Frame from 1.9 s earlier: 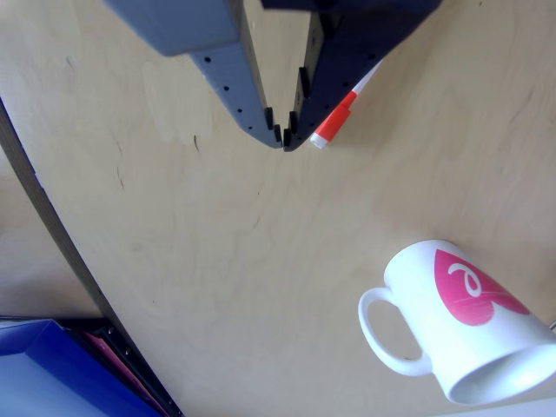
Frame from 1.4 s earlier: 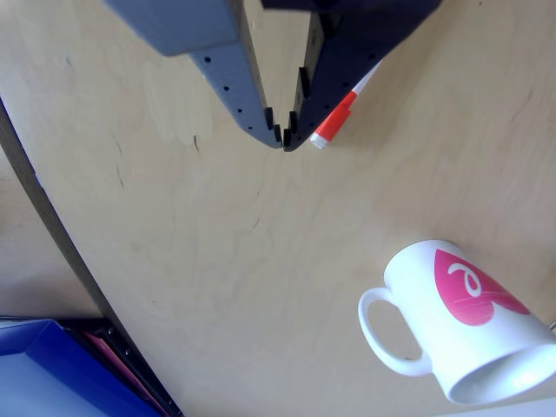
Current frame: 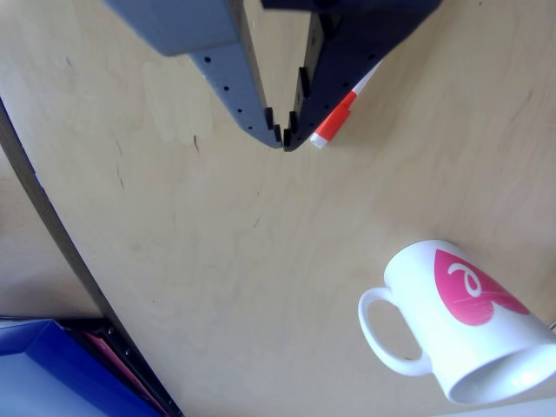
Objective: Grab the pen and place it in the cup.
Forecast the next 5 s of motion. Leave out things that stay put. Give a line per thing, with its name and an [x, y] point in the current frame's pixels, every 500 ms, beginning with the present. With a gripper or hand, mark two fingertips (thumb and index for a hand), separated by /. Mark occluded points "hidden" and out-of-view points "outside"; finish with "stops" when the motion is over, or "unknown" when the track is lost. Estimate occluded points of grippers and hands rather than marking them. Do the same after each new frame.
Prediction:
red and white marker pen: [354, 92] [354, 92] [357, 90] [335, 65] [281, 38] [277, 121] [265, 183] [230, 206] [228, 185] [243, 163] [242, 162]
grey and black gripper: [280, 148]/[288, 151] [280, 148]/[288, 151] [280, 148]/[288, 151] [248, 149]/[288, 151] [182, 150]/[288, 151] [162, 146]/[288, 151] [140, 141]/[288, 151] [124, 137]/[288, 151] [124, 137]/[288, 151] [125, 137]/[287, 151] [194, 151]/[287, 151]

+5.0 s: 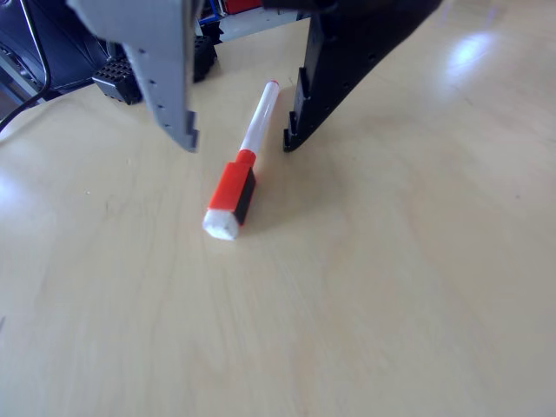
red and white marker pen: [242, 162] [262, 159] [277, 156] stops
grey and black gripper: [194, 151]/[287, 151] [232, 151]/[288, 151] [263, 150]/[288, 151] stops
human hand: outside outside outside outside outside outside [528, 181]/[506, 173] [539, 198]/[516, 189] outside outside outside

